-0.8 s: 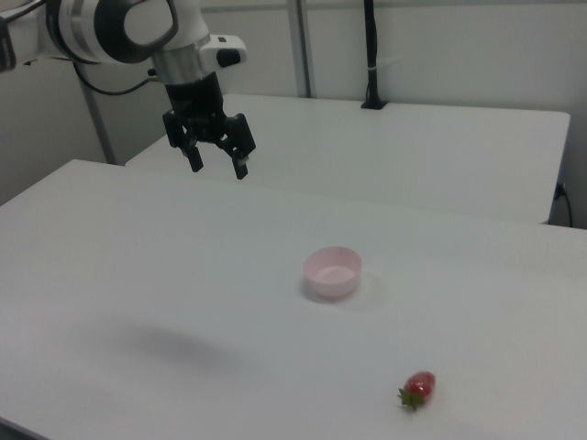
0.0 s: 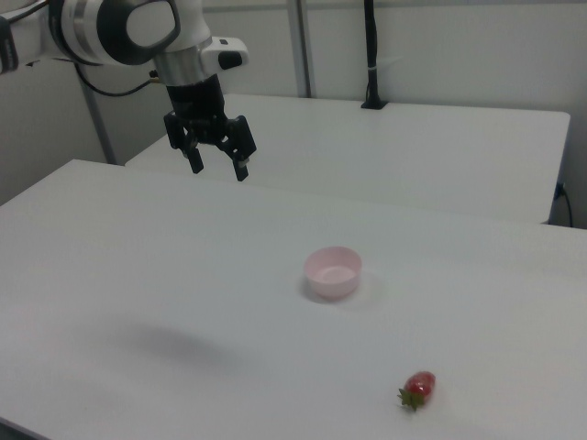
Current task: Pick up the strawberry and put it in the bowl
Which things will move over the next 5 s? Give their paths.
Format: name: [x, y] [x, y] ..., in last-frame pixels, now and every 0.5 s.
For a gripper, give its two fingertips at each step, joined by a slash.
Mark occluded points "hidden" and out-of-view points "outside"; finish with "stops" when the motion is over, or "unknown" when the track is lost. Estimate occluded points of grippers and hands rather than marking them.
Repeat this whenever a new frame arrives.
red strawberry: [418, 390] [418, 390] [418, 390] [418, 390] [418, 390] [418, 390] [417, 388] [418, 378] [415, 365] [384, 331] [353, 298]
gripper: [243, 178]/[202, 172] [241, 183]/[200, 176] [308, 206]/[268, 195] [388, 283]/[346, 269] [408, 329]/[366, 313] [424, 368]/[379, 352] [447, 403]/[403, 387] [434, 392]/[414, 384] [437, 369]/[416, 362] [395, 265]/[377, 258] [339, 250]/[325, 245]

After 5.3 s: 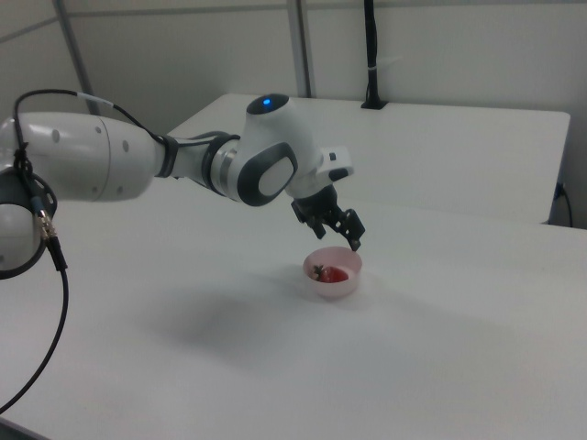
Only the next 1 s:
gripper: [355, 249]/[324, 238] [293, 207]/[260, 194] [208, 190]/[174, 180]

